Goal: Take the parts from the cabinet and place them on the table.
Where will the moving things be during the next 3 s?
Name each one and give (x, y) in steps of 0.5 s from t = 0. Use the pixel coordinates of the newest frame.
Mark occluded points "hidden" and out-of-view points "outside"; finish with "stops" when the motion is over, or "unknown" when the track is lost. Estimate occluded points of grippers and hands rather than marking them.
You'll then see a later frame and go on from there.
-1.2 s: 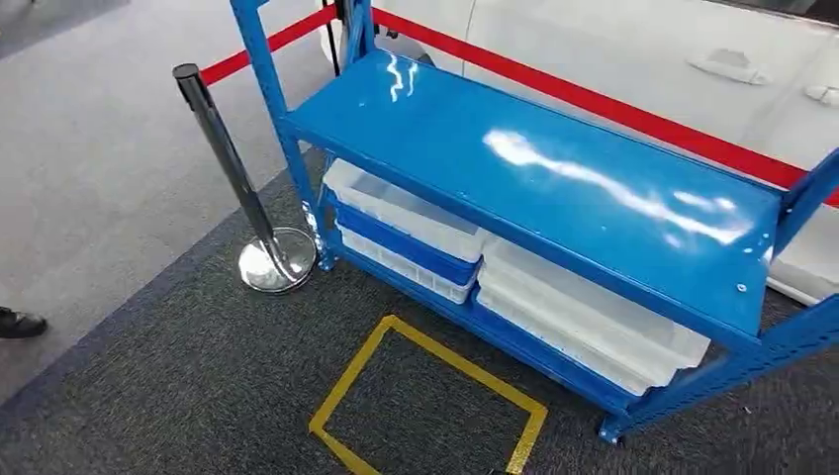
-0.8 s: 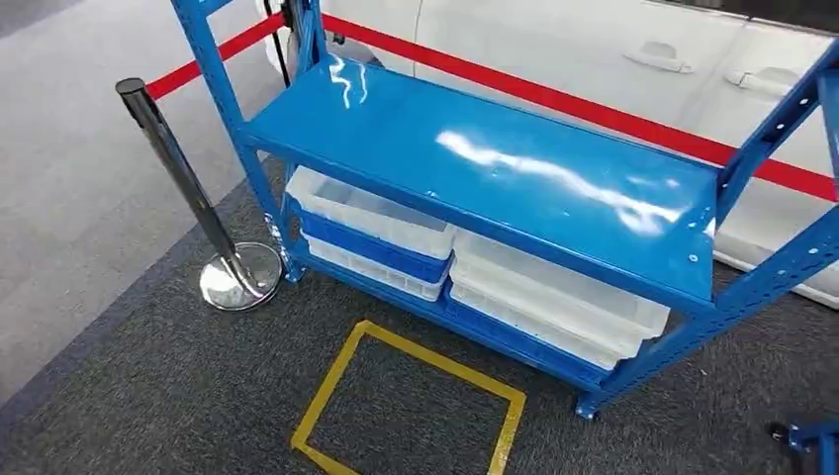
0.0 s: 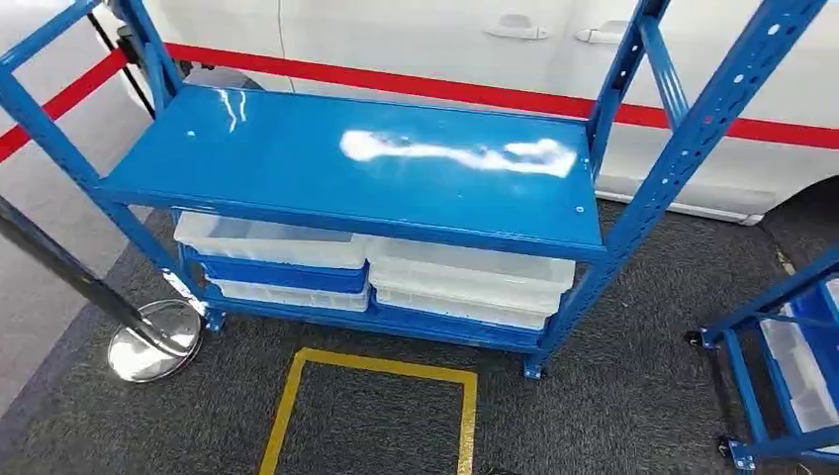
robot's left hand: outside outside outside outside (306, 469) outside outside

